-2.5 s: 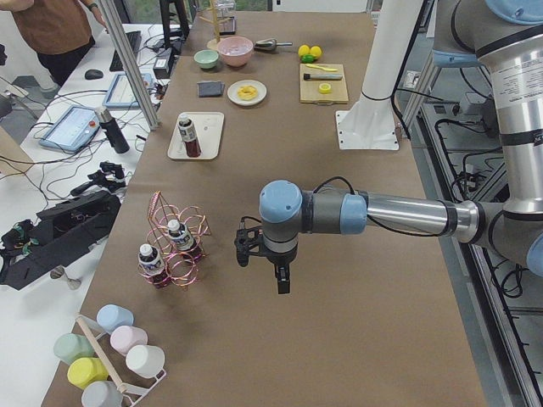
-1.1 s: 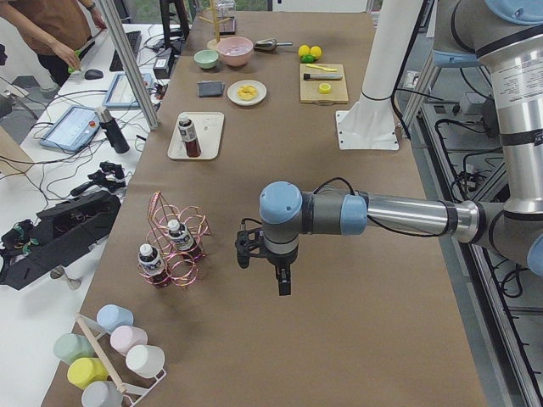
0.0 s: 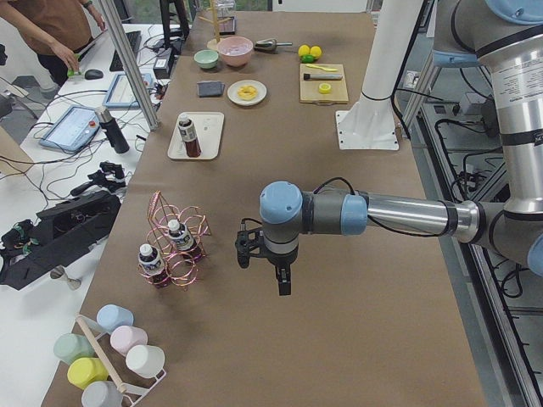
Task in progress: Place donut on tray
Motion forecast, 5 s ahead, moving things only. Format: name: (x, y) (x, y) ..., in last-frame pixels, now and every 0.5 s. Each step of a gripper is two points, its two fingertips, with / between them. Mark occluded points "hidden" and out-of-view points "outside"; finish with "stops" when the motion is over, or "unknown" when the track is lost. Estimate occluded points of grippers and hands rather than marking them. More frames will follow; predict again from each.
white plate: (247, 92) (247, 92) (247, 92) (247, 92) (247, 92) (247, 92) (247, 92) (247, 92) (246, 93) (243, 93) (229, 92)
yellow donut: (247, 92) (247, 92) (247, 92) (247, 92) (247, 92) (247, 92) (247, 92) (247, 92) (246, 92) (243, 92) (230, 91)
right gripper: (285, 295)/(284, 290) (286, 296)/(285, 291) (287, 296)/(286, 291) (288, 298)/(288, 292) (290, 299)/(289, 294) (291, 301)/(291, 296) (292, 304)/(292, 299) stops
left gripper: outside outside outside outside outside (257, 42)/(260, 38) (254, 61)/(258, 56) (252, 80)/(257, 75) (252, 84)/(255, 81) (249, 84)/(251, 83) (238, 83)/(241, 81)

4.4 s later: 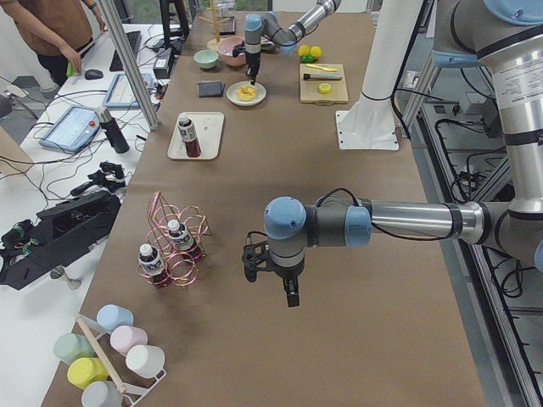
white plate: (246, 93) (232, 92) (219, 93) (210, 105) (202, 117) (198, 123) (197, 125) stops
yellow donut: (246, 92) (233, 92) (220, 92) (211, 105) (202, 117) (198, 122) (198, 124) stops
left gripper: (252, 85)/(254, 83) (241, 83)/(243, 81) (230, 83)/(233, 81) (222, 95)/(224, 94) (214, 107)/(216, 106) (211, 112)/(213, 110) (214, 105)/(218, 103) (224, 85)/(229, 81) (233, 64)/(240, 60) (246, 47)/(253, 42) (262, 32)/(265, 28)

